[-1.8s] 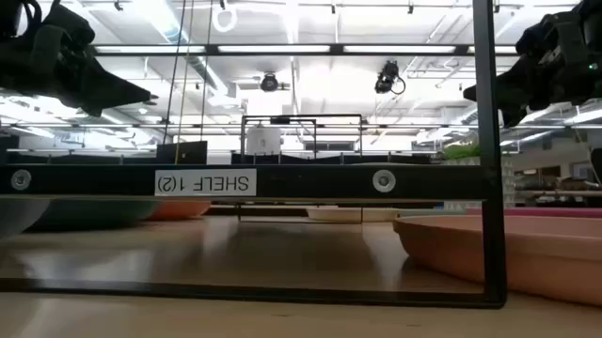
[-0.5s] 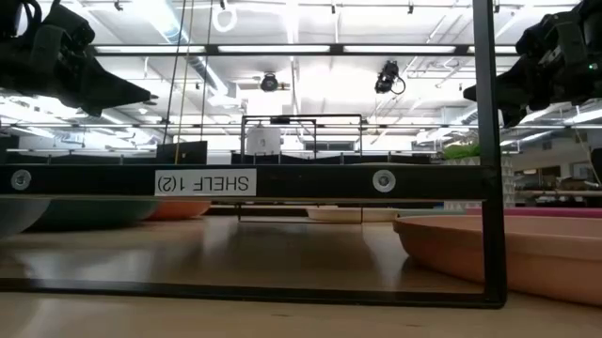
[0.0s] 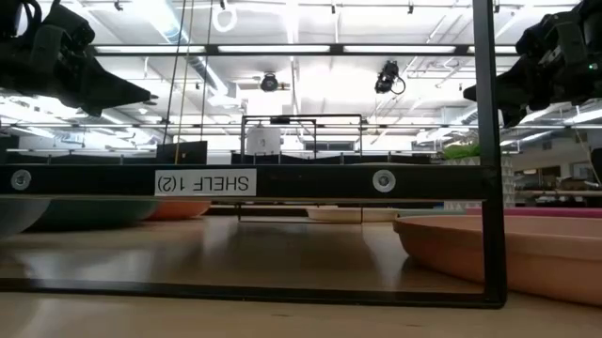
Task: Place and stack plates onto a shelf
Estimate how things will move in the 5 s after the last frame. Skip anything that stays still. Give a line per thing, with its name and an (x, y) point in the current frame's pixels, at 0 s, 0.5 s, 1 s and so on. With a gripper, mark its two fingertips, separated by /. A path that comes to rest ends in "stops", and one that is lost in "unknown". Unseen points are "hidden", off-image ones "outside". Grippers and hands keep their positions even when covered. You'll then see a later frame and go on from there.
pale green plate: (440, 217) (440, 217) (440, 217) (440, 217) (440, 217) (440, 217) (440, 217) (436, 211) (428, 189) (404, 131) (305, 155)
robot's left gripper: (151, 99)/(150, 99) (152, 92)/(152, 91) (126, 51)/(126, 50) (127, 31)/(126, 30) (133, 23)/(132, 22) (135, 27)/(134, 25) (148, 52)/(142, 43) (148, 56)/(141, 45) (148, 56)/(141, 45) (148, 55)/(142, 42) (153, 79)/(147, 68)
robot's right gripper: (464, 93)/(464, 94) (464, 93)/(464, 94) (464, 93)/(464, 94) (463, 65)/(463, 65) (447, 137)/(447, 137) (431, 185)/(433, 184) (438, 216)/(440, 213) (443, 223)/(443, 223) (439, 189)/(439, 189) (412, 107)/(412, 107) (315, 150)/(314, 150)

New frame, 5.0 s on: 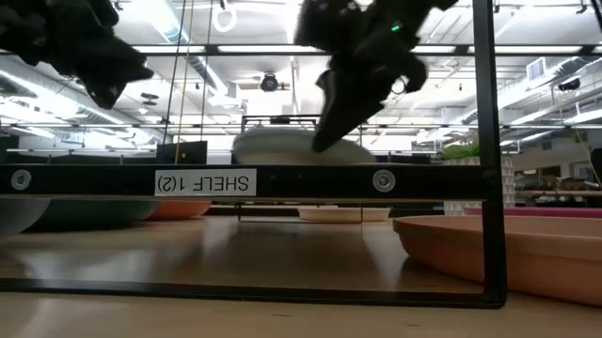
orange plate: (166, 206) (166, 206) (166, 206) (166, 206) (166, 206) (165, 205) (174, 180) (221, 80) (219, 59) (219, 51) (223, 95)
robot's left gripper: (153, 79)/(147, 68) (163, 121)/(161, 113) (150, 146)/(147, 137) (156, 139)/(157, 132) (172, 183)/(176, 183) (165, 210)/(169, 213) (165, 191)/(165, 191) (221, 45)/(221, 45) outside (87, 64)/(87, 64) (65, 109)/(60, 109)
robot's right gripper: (315, 150)/(314, 150) (308, 173)/(307, 172) (340, 132)/(337, 131) (390, 139)/(388, 137) (396, 147)/(393, 144) (398, 139)/(394, 137) (404, 135)/(399, 133) (421, 142)/(416, 139) (439, 113)/(437, 111) (436, 104)/(433, 104) (439, 96)/(435, 98)

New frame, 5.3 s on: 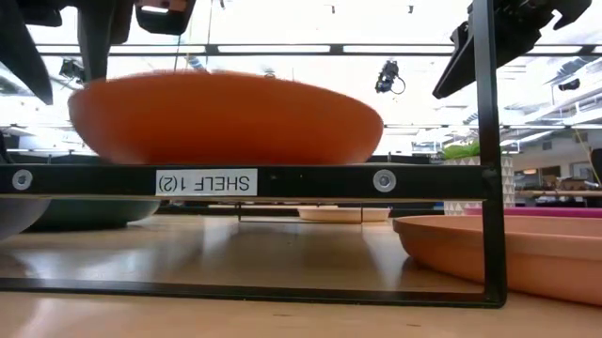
dark green plate: (83, 207) (83, 207) (83, 207) (104, 167) (139, 101) (172, 55) (197, 83) (221, 112) stops
robot's left gripper: (97, 104)/(53, 105) (84, 112)/(52, 110) (108, 187)/(106, 187) (77, 220)/(74, 223) (83, 121)/(83, 121) (42, 33)/(37, 32) (56, 59)/(41, 60) (77, 56)/(29, 54) (7, 180)/outside outside outside
robot's right gripper: (440, 94)/(436, 96) (439, 93)/(434, 95) (432, 87)/(428, 89) (432, 87)/(428, 89) (436, 89)/(431, 91) (438, 90)/(433, 93) (439, 90)/(434, 93) (442, 92)/(437, 95) (441, 91)/(436, 94) (427, 89)/(422, 92) (428, 89)/(423, 92)

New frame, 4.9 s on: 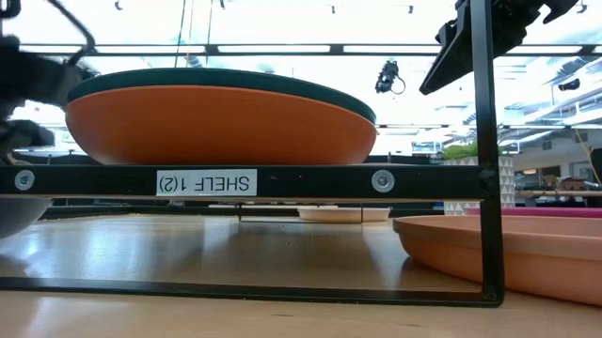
blue plate: (0, 207) hidden hidden hidden (165, 61) (207, 91) (221, 97) stops
magenta plate: (557, 225) (557, 225) (557, 225) (557, 225) (557, 225) (557, 225) (557, 225) (557, 225) (557, 225) (548, 225) (529, 181)
robot's left gripper: outside outside (1, 81)/(1, 81) (138, 78)/(138, 78) (165, 122)/(166, 119) (149, 98)/(145, 82) (94, 97)/(81, 86) (97, 93)/(84, 81) (107, 27)/(92, 6) (104, 32)/(88, 12) (112, 33)/(98, 14)
robot's right gripper: (428, 89)/(423, 92) (428, 89)/(423, 92) (426, 92)/(421, 94) (426, 92)/(421, 95) (427, 93)/(422, 95) (438, 100)/(432, 102) (485, 117)/(475, 121) (510, 195)/(504, 193) (494, 204)/(493, 201) (505, 231)/(502, 226) (552, 173)/(550, 173)

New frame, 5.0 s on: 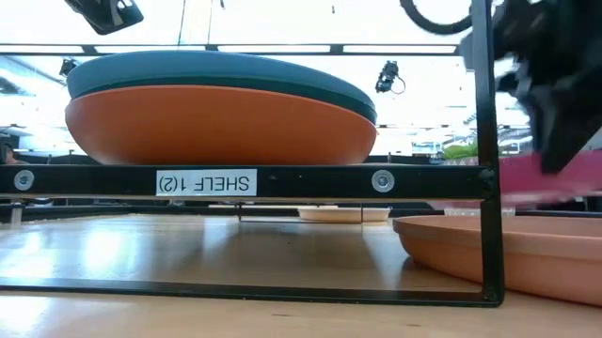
orange plate: (221, 128) (221, 128) (221, 128) (222, 128) (223, 128) (223, 128) (226, 127) (241, 126) stops
dark green plate: (221, 114) (221, 114) (221, 114) (222, 114) (224, 115) (224, 115) (227, 114) (242, 112) stops
blue plate: (221, 97) (221, 97) (221, 97) (222, 96) (223, 96) (223, 96) (226, 95) (241, 91) stops
magenta plate: (529, 181) (453, 81) (346, 31) (262, 47) (241, 72) (233, 87) (237, 86) (250, 83) stops
salmon pink plate: (550, 254) (550, 254) (550, 254) (550, 254) (550, 254) (550, 254) (550, 254) (550, 254) (550, 254) (551, 252) (512, 190)
robot's left gripper: (112, 33)/(98, 14) (140, 46)/(130, 27) (162, 25)/(153, 3) (161, 23)/outside (148, 63)/(139, 46) (112, 139)/(102, 129) (132, 161)/(121, 151) (114, 157)/(98, 143) (112, 80)/(96, 54) (158, 37)/(147, 18) outside
robot's right gripper: (552, 173)/(550, 173) (563, 77)/(561, 77) (464, 38)/(462, 37) (381, 73)/(375, 71) (400, 52)/(382, 45) (485, 95)/(464, 93) (548, 128)/(527, 127) (533, 202)/(506, 196) (551, 210)/(530, 209) (549, 224)/(532, 224) (520, 227)/(519, 227)

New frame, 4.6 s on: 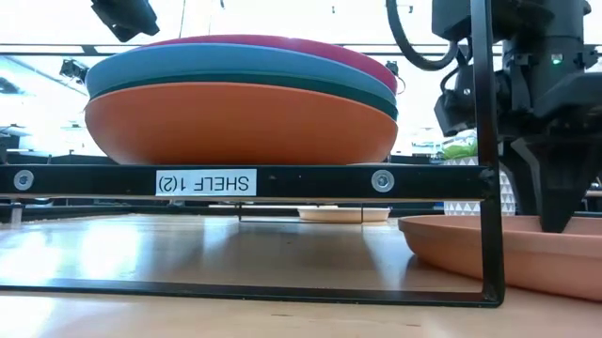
salmon pink plate: (551, 252) (502, 175) (454, 98) (391, 54) (369, 42) hidden hidden hidden hidden hidden hidden
robot's left gripper: (157, 36)/(146, 17) outside (248, 40)/(239, 43) (293, 25)/(275, 52) (316, 27)/(297, 60) (303, 36)/(299, 42) (273, 94)/(269, 98) (284, 125)/(279, 131) (284, 90)/(273, 99) (244, 113)/(238, 112) (232, 134)/(230, 133)
robot's right gripper: (552, 232)/(536, 231) (508, 214)/(507, 214) (456, 127)/(456, 127) (404, 96)/(404, 97) (376, 90)/(376, 91) (369, 74)/(369, 81) (400, 20)/(401, 33) (434, 38)/(433, 51) (462, 83)/(459, 95) (417, 119)/(415, 125) (352, 165)/(356, 167)

